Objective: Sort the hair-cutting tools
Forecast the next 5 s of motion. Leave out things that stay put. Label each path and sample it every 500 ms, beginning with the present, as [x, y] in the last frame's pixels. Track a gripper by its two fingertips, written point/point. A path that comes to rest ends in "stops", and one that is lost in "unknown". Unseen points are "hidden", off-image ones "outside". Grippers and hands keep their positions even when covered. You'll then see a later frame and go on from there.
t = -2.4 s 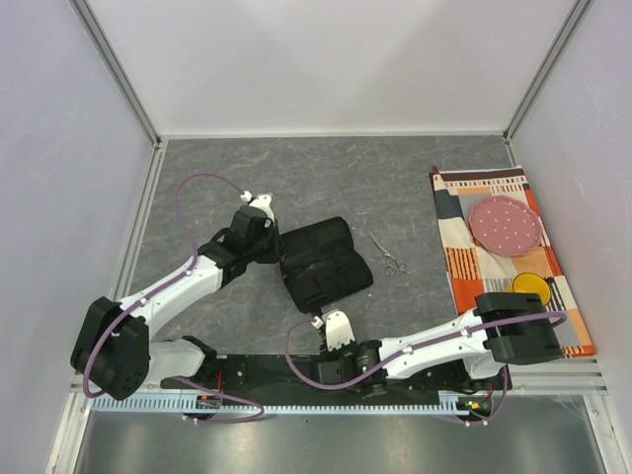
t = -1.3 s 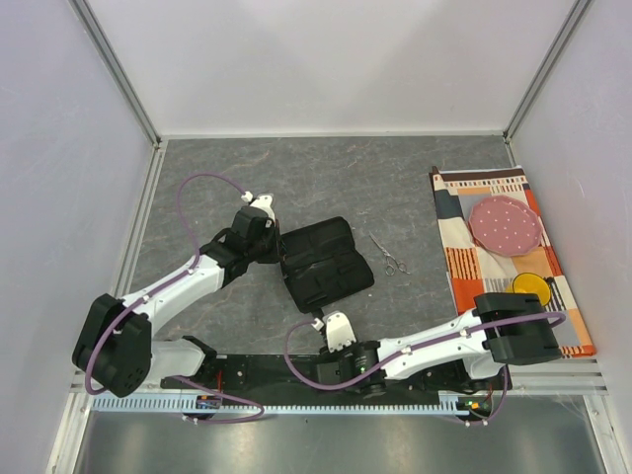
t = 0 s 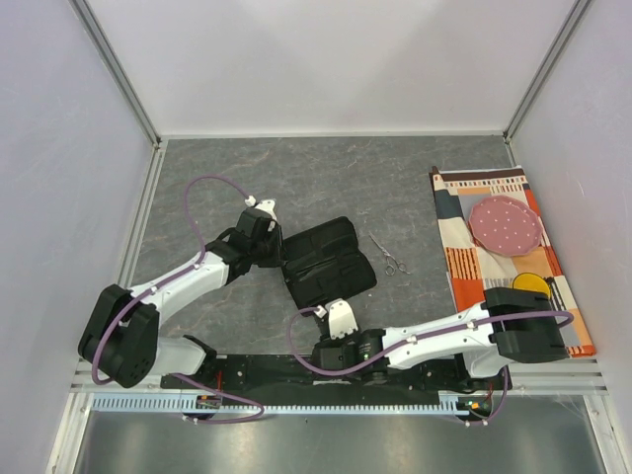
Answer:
black comb: [330, 334] [328, 336] [328, 337] [331, 337] [332, 337] [333, 338] [335, 338] [344, 337] [353, 335] stops
robot's left gripper: [282, 257]/[288, 257] [274, 257]/[294, 256] [269, 253]/[295, 252] [267, 253]/[295, 251] [267, 253]/[295, 251] [269, 253]/[297, 251] [268, 255]/[297, 254] [268, 255]/[297, 254] [275, 256]/[303, 256] [278, 260]/[305, 259] [279, 266]/[306, 265]
robot's right gripper: [335, 363]/[353, 356] [331, 365]/[349, 357] [332, 372]/[347, 365] [339, 369]/[345, 367] [337, 372]/[354, 364] [334, 379]/[353, 371] [338, 379]/[347, 375] [352, 376]/[359, 373] [363, 367]/[374, 362] [342, 368]/[365, 360] [344, 371]/[365, 366]

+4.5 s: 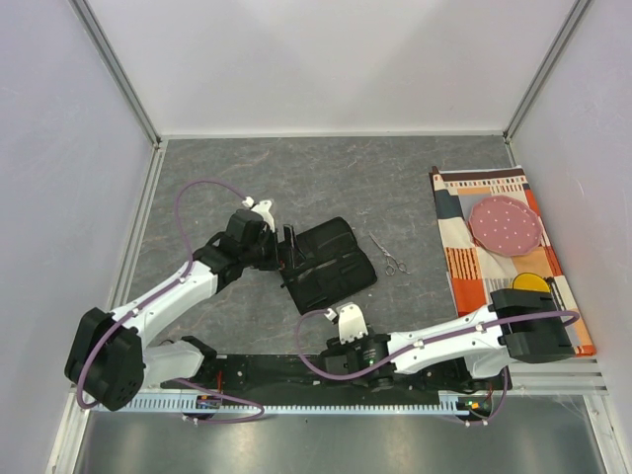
black comb: [350, 335] [352, 335] [354, 336] [352, 336] [353, 338] [357, 335] [351, 324] [336, 316] [325, 311] [317, 307] [321, 280]
robot's left gripper: [278, 259]/[305, 259] [279, 266]/[306, 265] [280, 266]/[306, 265] [279, 266]/[306, 265] [279, 266]/[306, 265] [287, 267]/[312, 267] [305, 276]/[322, 279] [309, 290]/[320, 291] [310, 296]/[316, 298] [312, 302]/[312, 302] [308, 281]/[308, 282]
robot's right gripper: [342, 368]/[365, 360] [343, 372]/[365, 366] [346, 376]/[368, 369] [356, 375]/[367, 371] [358, 375]/[368, 372] [370, 373]/[380, 369] [366, 364]/[376, 358] [352, 355]/[362, 347] [345, 352]/[354, 344] [338, 351]/[347, 343] [334, 294]/[358, 284]

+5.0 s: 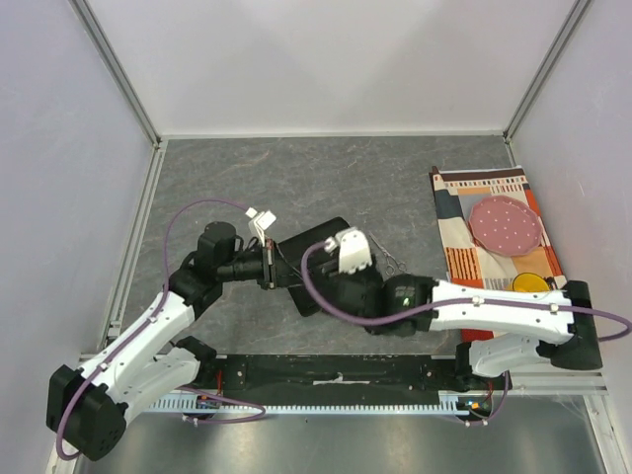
black comb: [322, 277] [299, 244] [300, 236] [300, 231] [300, 230] [318, 224] [336, 218] [343, 220] [341, 227] [343, 226] [348, 221]
robot's left gripper: [307, 279]/[307, 279] [289, 242]/[289, 242] [283, 237]/[283, 237] [283, 233]/[283, 233] [282, 232]/[282, 232] [282, 234]/[282, 230] [252, 242]/[268, 227] [257, 268]/[271, 254] [268, 256]/[276, 248] [280, 247]/[280, 247] [293, 231]/[293, 231]
robot's right gripper: [335, 288]/[359, 279] [358, 234]/[376, 238] [338, 233]/[346, 235] [331, 232]/[336, 232] [329, 231]/[330, 231] [327, 229]/[327, 229] [355, 204]/[355, 204] [361, 213]/[361, 213] [361, 217]/[361, 217] [363, 217]/[363, 217] [371, 211]/[371, 211]

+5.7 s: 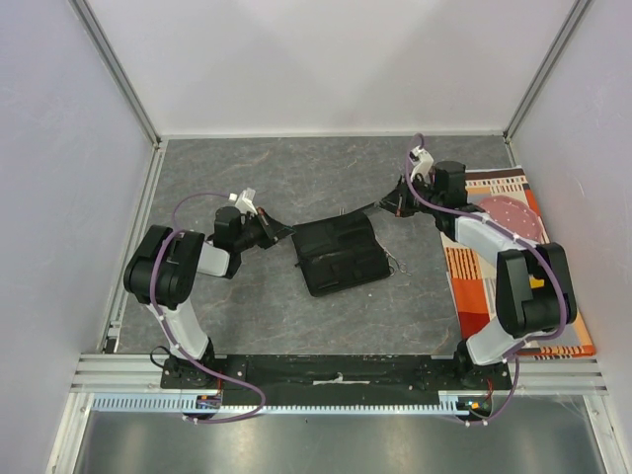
black comb: [355, 213] [355, 218] [355, 217] [355, 216] [355, 215] [345, 220] [333, 225] [330, 225] stops
robot's right gripper: [376, 204]/[376, 204] [380, 212]/[380, 212] [380, 212]/[380, 212] [387, 204]/[387, 204] [379, 205]/[379, 205] [363, 215]/[363, 215] [353, 216]/[353, 216] [347, 219]/[347, 219] [348, 226]/[364, 222] [367, 225]/[379, 223] [368, 234]/[368, 234]

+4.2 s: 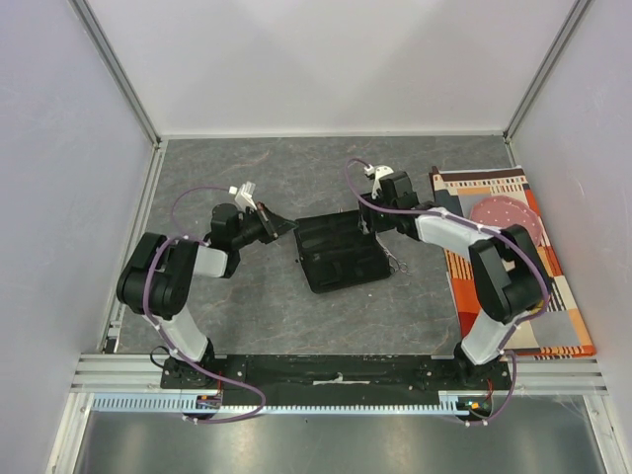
black zip tool case: [343, 251] [340, 254] [338, 254] [337, 254] [331, 256] [330, 276] [330, 289] [334, 280] [334, 276] [334, 276] [344, 270]
black comb: [332, 223] [329, 226] [328, 227] [326, 226] [322, 225] [317, 247] [317, 261] [327, 251] [330, 247] [330, 247] [343, 241]
robot's left gripper: [297, 224]/[297, 224] [293, 231]/[293, 231] [293, 231]/[293, 231] [291, 231]/[291, 231] [287, 229]/[287, 229] [276, 255]/[276, 255] [279, 271]/[279, 271] [288, 250]/[291, 249] [276, 243]/[297, 233] [284, 294]/[305, 285] [300, 284]/[306, 282]
robot's right gripper: [358, 225]/[376, 221] [369, 228]/[371, 228] [365, 233]/[366, 233] [360, 231]/[361, 231] [359, 221]/[372, 219] [381, 240]/[395, 237] [383, 256]/[397, 253] [384, 252]/[387, 251] [394, 253]/[396, 253] [392, 249]/[394, 249] [388, 255]/[390, 254]

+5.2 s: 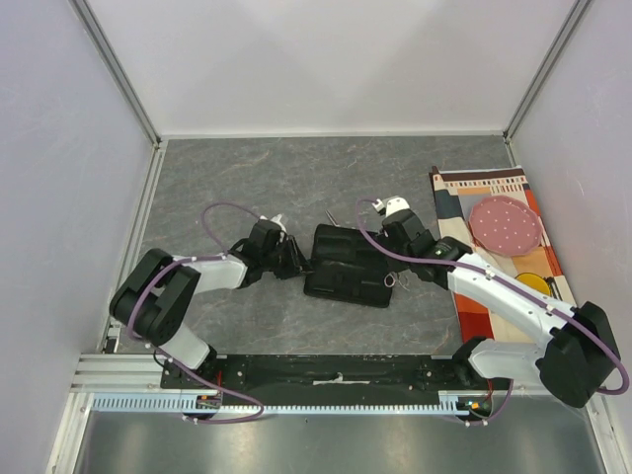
black zip tool case: [352, 266] [352, 266] [353, 266] [354, 266] [354, 265] [354, 265] [354, 265] [354, 265] [354, 265] [353, 265] [338, 262]
silver scissors: [391, 268] [385, 273] [379, 279] [375, 285] [382, 290] [382, 291] [386, 283] [387, 277] [384, 281] [381, 287] [374, 298]
robot's left gripper: [308, 272]/[313, 270] [305, 262]/[314, 260] [302, 274]/[311, 273] [305, 291]/[315, 289] [299, 284]/[310, 281] [294, 279]/[305, 275] [294, 280]/[306, 277] [299, 282]/[311, 281] [307, 280]/[310, 280] [304, 278]/[307, 278] [288, 271]/[289, 271]
robot's right gripper: [386, 258]/[389, 257] [363, 288]/[365, 286] [366, 285]/[368, 283] [369, 281]/[371, 279] [374, 287]/[375, 284] [376, 294]/[377, 292] [380, 283]/[381, 281] [381, 268]/[383, 266] [380, 274]/[382, 272] [371, 287]/[373, 285] [367, 300]/[368, 298]

